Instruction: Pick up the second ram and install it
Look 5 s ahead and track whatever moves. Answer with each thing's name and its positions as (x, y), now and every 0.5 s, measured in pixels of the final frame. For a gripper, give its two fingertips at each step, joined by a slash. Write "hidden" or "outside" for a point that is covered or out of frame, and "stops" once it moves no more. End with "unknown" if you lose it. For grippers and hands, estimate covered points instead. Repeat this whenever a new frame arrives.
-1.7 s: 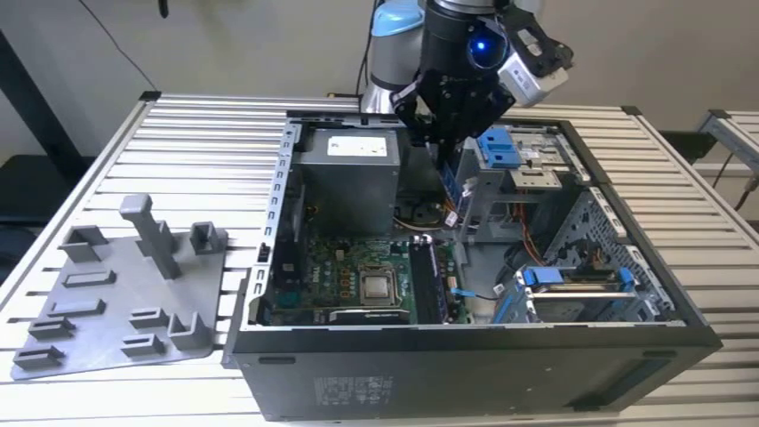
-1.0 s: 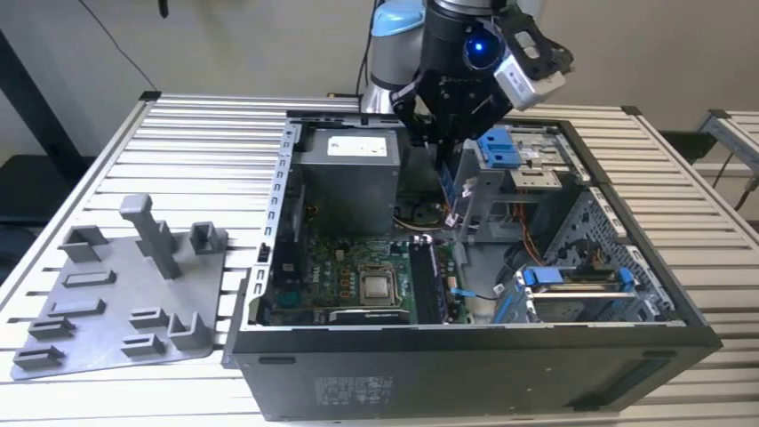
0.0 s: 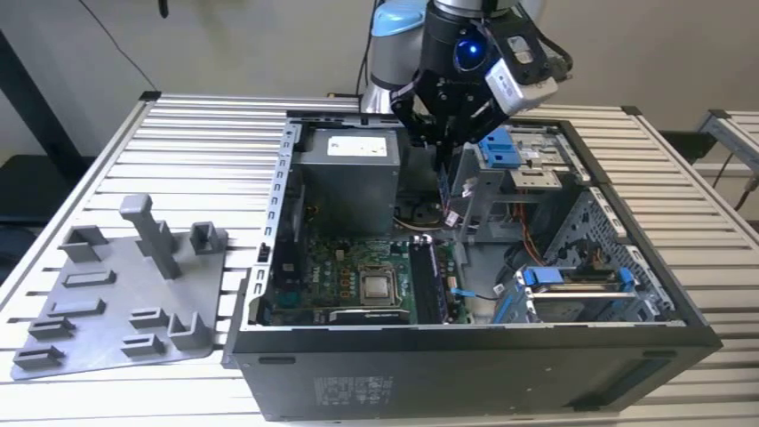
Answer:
black RAM stick: (442, 172) (442, 172) (443, 173) (445, 176) (445, 179) (446, 182) (446, 186) (446, 189) (447, 192) (447, 195) (447, 199)
gripper: (442, 165)/(438, 165) (442, 165)/(438, 165) (442, 166)/(439, 166) (445, 168)/(441, 168) (446, 171)/(443, 171) (447, 173)/(443, 173) (447, 177)/(444, 177) (448, 179)/(444, 179) (449, 182)/(445, 182) stops

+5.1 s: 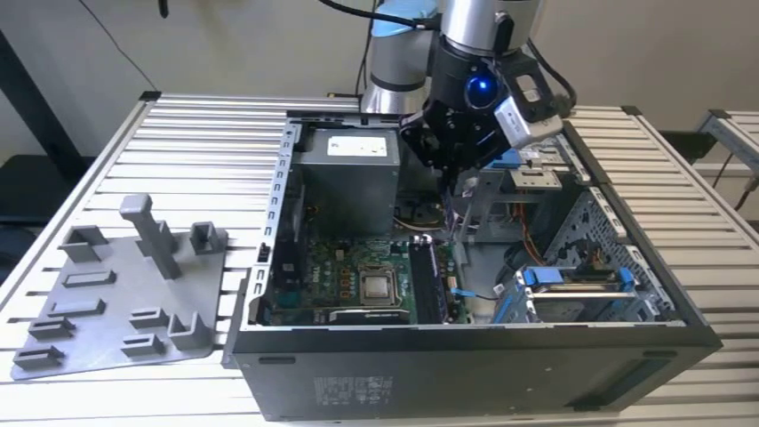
black RAM stick: (447, 199) (447, 203) (446, 206) (445, 209) (445, 211) (444, 216) (444, 221) (440, 227) (437, 230) (433, 234) (431, 239)
gripper: (447, 187)/(444, 187) (447, 190)/(443, 190) (446, 193)/(443, 193) (445, 196)/(442, 196) (445, 198)/(442, 198) (445, 202)/(442, 202) (445, 207)/(442, 207) (440, 212)/(436, 212) (437, 215)/(434, 215) (434, 219)/(430, 219) (431, 223)/(428, 223)

